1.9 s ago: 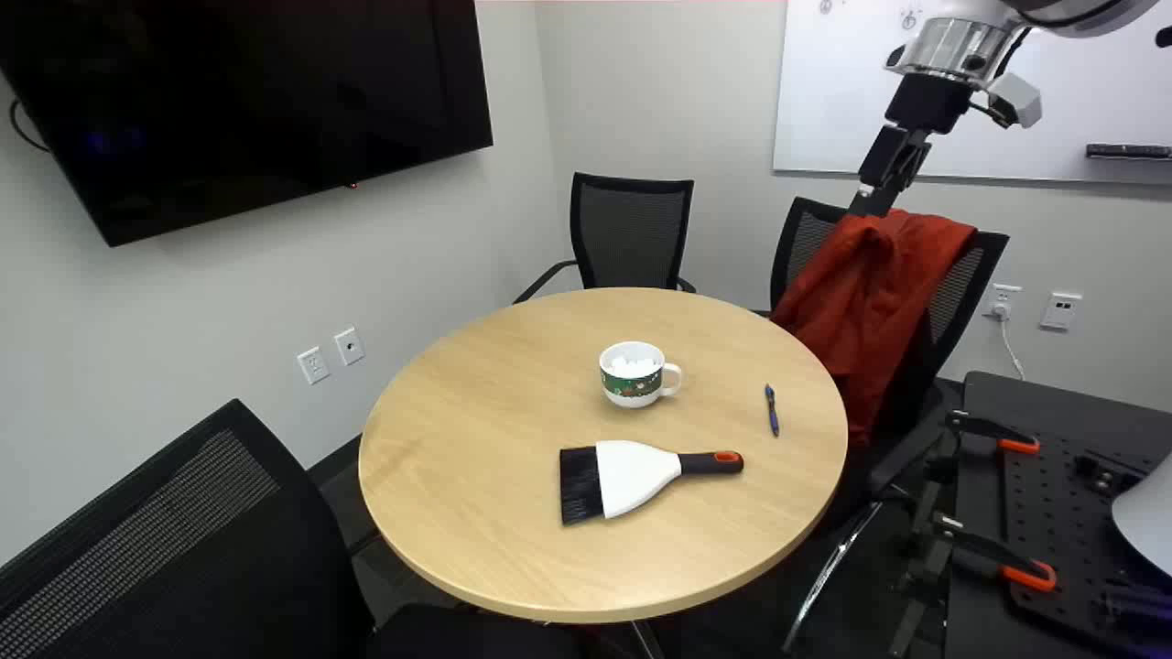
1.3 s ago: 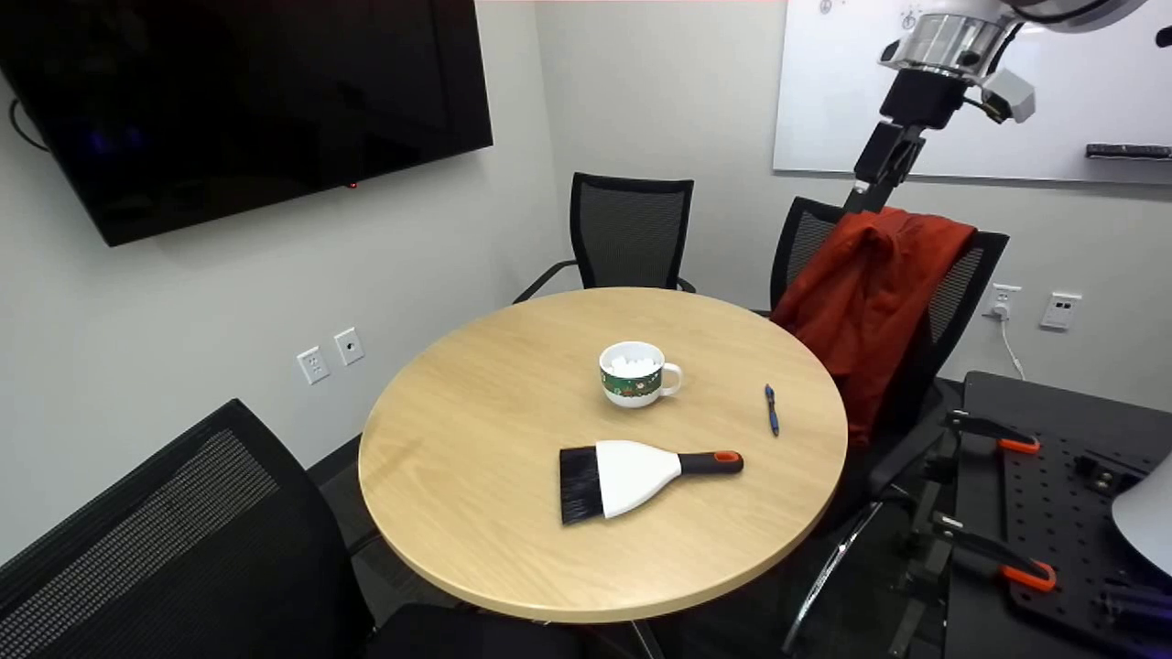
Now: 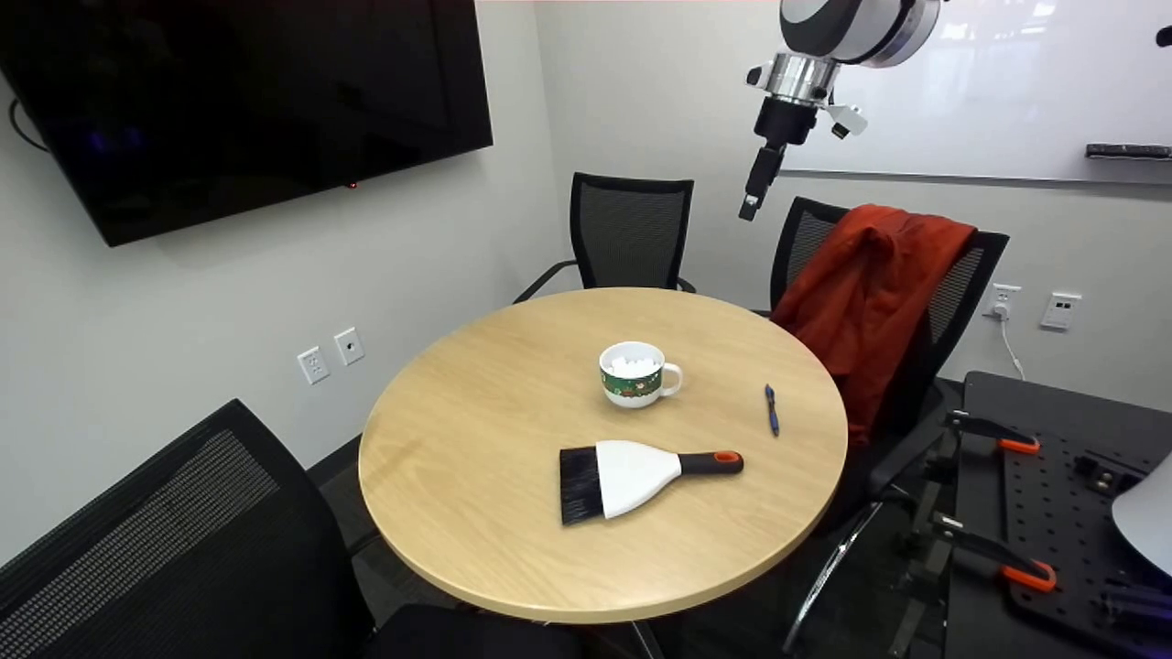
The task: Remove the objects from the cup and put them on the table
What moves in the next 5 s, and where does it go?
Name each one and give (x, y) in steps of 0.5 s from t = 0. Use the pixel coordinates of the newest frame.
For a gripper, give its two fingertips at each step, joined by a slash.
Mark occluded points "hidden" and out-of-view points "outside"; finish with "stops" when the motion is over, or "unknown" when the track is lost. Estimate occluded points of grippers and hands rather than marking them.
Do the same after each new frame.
gripper: (752, 207)/(746, 218) (724, 222)/(719, 239) (686, 267)/(682, 288) (682, 284)/(679, 306) (665, 296)/(663, 318) (651, 310)/(645, 336) (646, 321)/(642, 348) (645, 330)/(640, 356) (641, 345)/(638, 357) (637, 351)/(637, 354) (634, 338)/(634, 341)

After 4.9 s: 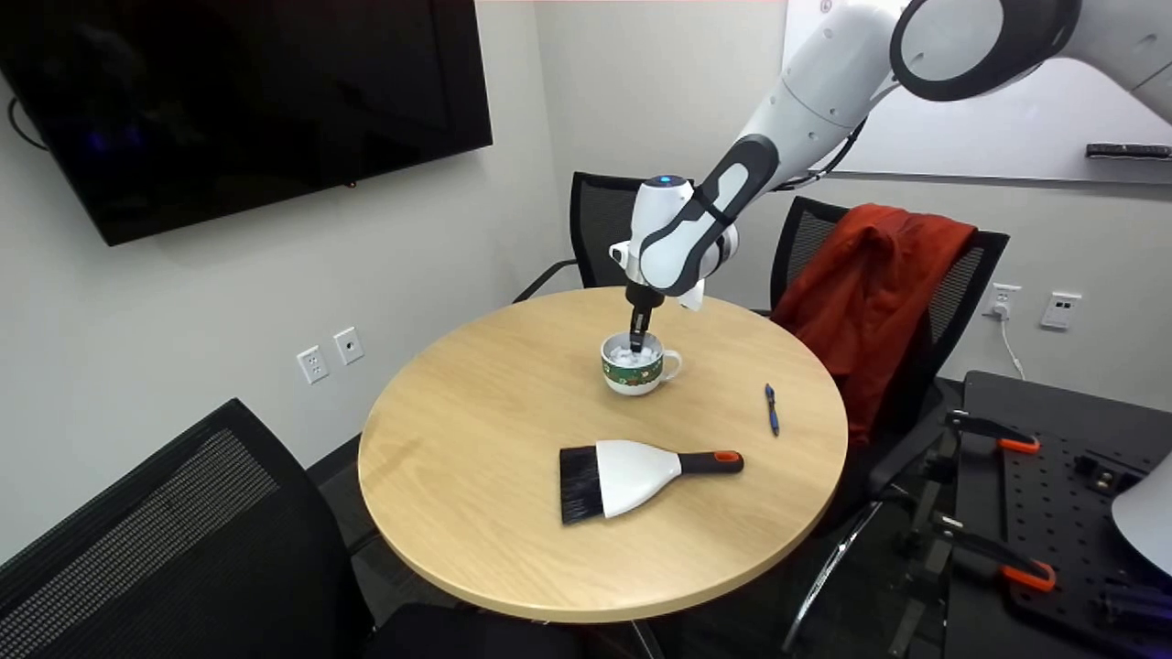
white and green mug: (635, 364) (634, 323) (637, 313) (642, 323) hidden hidden hidden (668, 287) (665, 287) (658, 286) (653, 284)
small white pieces: (632, 361) (632, 322) (635, 315) (639, 331) hidden hidden hidden hidden hidden hidden hidden
gripper: (636, 346)/(635, 349) (633, 304)/(632, 307) (644, 267)/(643, 271) (645, 292)/(645, 297) (652, 292)/(653, 296) (658, 273)/(659, 277) (658, 264)/(659, 268) (656, 263)/(657, 267) (647, 266)/(649, 269) (640, 264)/(643, 267) (633, 265)/(636, 268)

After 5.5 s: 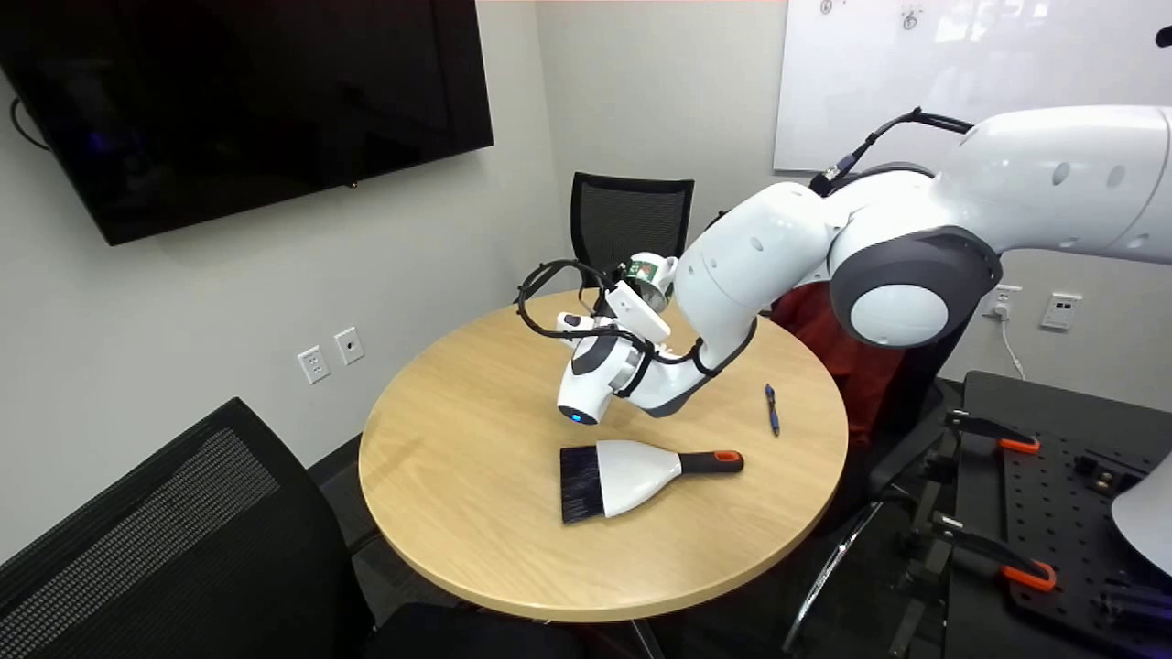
white and green mug: (648, 282) (649, 287) (649, 287) (635, 286) (609, 290) (594, 292) (582, 297) (572, 309) (583, 309) (594, 310) (590, 328)
gripper: (627, 262)/(630, 265) (629, 268)/(632, 272) (632, 263)/(634, 267) (622, 261)/(623, 265) (612, 259)/(613, 264) (600, 262)/(600, 267) (590, 274)/(589, 278) (581, 289)/(579, 293) (581, 295)/(581, 298) (592, 294)/(592, 297) (591, 310)/(591, 313)

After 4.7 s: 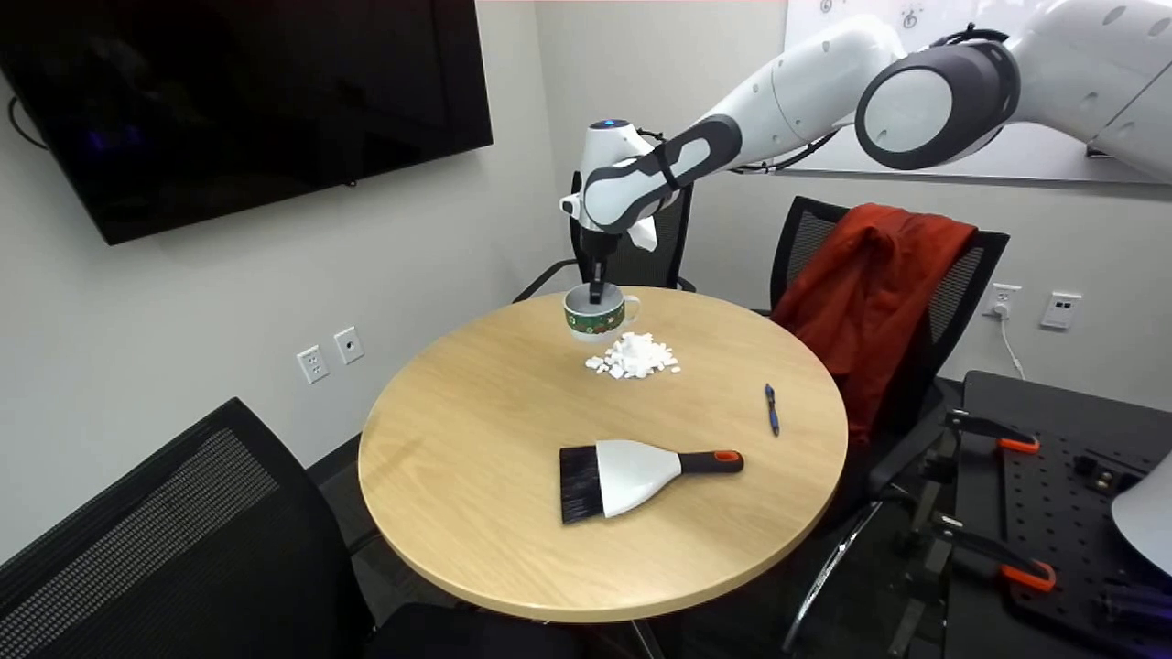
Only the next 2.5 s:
white and green mug: (597, 313) (581, 343) (540, 405) stops
gripper: (594, 300)/(594, 302) (576, 325)/(576, 328) (530, 383)/(532, 386) (527, 384)/(528, 388) (533, 379)/(534, 383) (523, 355)/(530, 374)

